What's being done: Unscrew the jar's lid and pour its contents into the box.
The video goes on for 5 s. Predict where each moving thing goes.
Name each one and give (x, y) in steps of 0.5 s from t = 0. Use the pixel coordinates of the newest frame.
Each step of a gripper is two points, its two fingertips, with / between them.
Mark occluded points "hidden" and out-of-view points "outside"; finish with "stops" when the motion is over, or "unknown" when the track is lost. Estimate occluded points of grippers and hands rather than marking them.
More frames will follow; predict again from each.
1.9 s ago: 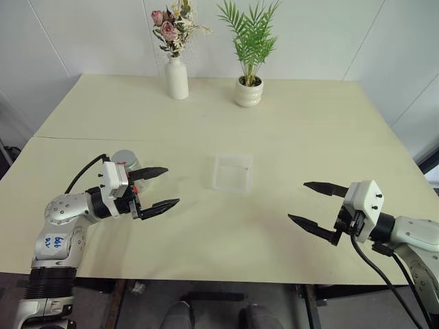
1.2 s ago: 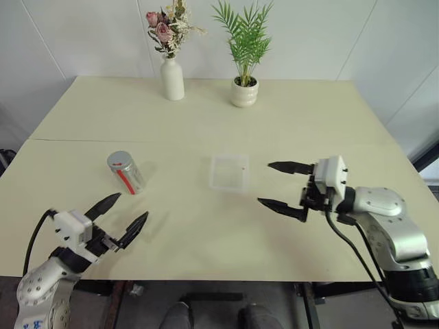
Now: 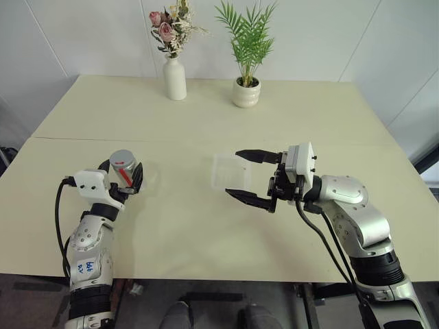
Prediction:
silver jar with red stripe: (128, 173) (128, 173) (162, 177) (196, 181) (224, 184) (224, 188) (224, 192) (225, 200) (224, 196) (222, 193) (222, 190)
round gray lid with red mark: (121, 159) (121, 159) (158, 162) (195, 165) (224, 168) (225, 172) (226, 175) (228, 184) (226, 180) (224, 176) (223, 174)
left gripper: (110, 159)/(141, 162) (115, 162)/(139, 163) (153, 164)/(172, 173) (191, 165)/(204, 182) (221, 167)/(230, 190) (222, 170)/(231, 193) (224, 173)/(233, 196) (226, 180)/(235, 205) (224, 177)/(233, 201) (222, 174)/(231, 198) (221, 172)/(230, 195)
right gripper: (235, 154)/(225, 189) (236, 152)/(225, 187) (230, 151)/(216, 184) (223, 149)/(207, 181) (219, 149)/(200, 178) (219, 153)/(204, 180) (218, 158)/(207, 183) (215, 169)/(213, 194) (216, 162)/(211, 191) (217, 155)/(210, 188) (216, 150)/(207, 185)

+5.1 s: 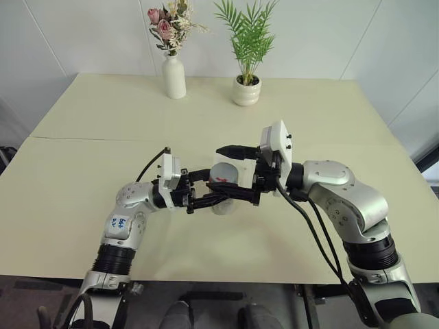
right gripper: (215, 151)/(206, 184) (214, 153)/(202, 184) (221, 154)/(211, 185) (243, 152)/(231, 181) (250, 151)/(238, 178) (230, 151)/(218, 179) (214, 151)/(204, 181) (223, 152)/(213, 182) (229, 153)/(220, 183) (236, 156)/(227, 185) (239, 160)/(232, 188)

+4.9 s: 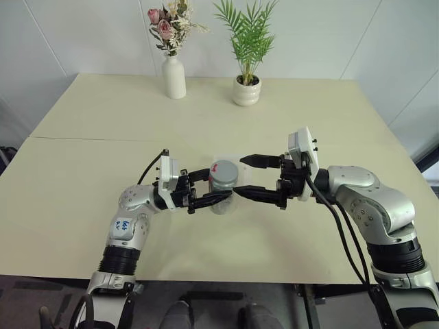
silver jar with red stripe: (222, 188) (222, 188) (222, 188) (221, 190) (216, 197) (212, 205) (208, 194) (209, 186) (206, 185) (191, 177) (188, 161)
round gray lid with red mark: (224, 172) (224, 172) (224, 172) (226, 170) (238, 162) (251, 154) (301, 162) (313, 189) (303, 190) stops
left gripper: (222, 172)/(233, 192) (222, 172)/(233, 192) (222, 172)/(233, 192) (221, 174)/(232, 193) (217, 181)/(227, 201) (214, 188)/(222, 209) (208, 178)/(219, 197) (209, 170)/(221, 189) (206, 169)/(217, 188) (191, 161)/(203, 179) (189, 145)/(199, 163)
right gripper: (239, 160)/(233, 188) (233, 158)/(227, 187) (220, 154)/(213, 183) (217, 155)/(211, 183) (228, 148)/(224, 175) (239, 142)/(237, 167) (296, 152)/(286, 166) (314, 181)/(299, 187) (309, 177)/(289, 188) (286, 159)/(274, 185) (267, 159)/(258, 184)

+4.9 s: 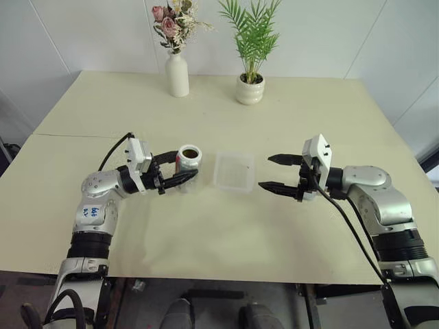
silver jar with red stripe: (187, 169) (190, 129) hidden hidden hidden (215, 133) (188, 126) (162, 130) (143, 146) (132, 156) (131, 157)
round gray lid with red mark: (303, 190) (303, 190) (303, 190) (303, 190) hidden hidden hidden (295, 184) stops
left gripper: (187, 153)/(198, 171) (196, 115)/(203, 134) (209, 122)/(207, 139) (220, 129)/(211, 146) (220, 127)/(214, 147) (221, 124)/(225, 145) (187, 111)/(199, 126) (154, 114)/(172, 123) (134, 133)/(152, 138) (120, 147)/(146, 152) (133, 157)/(154, 172)

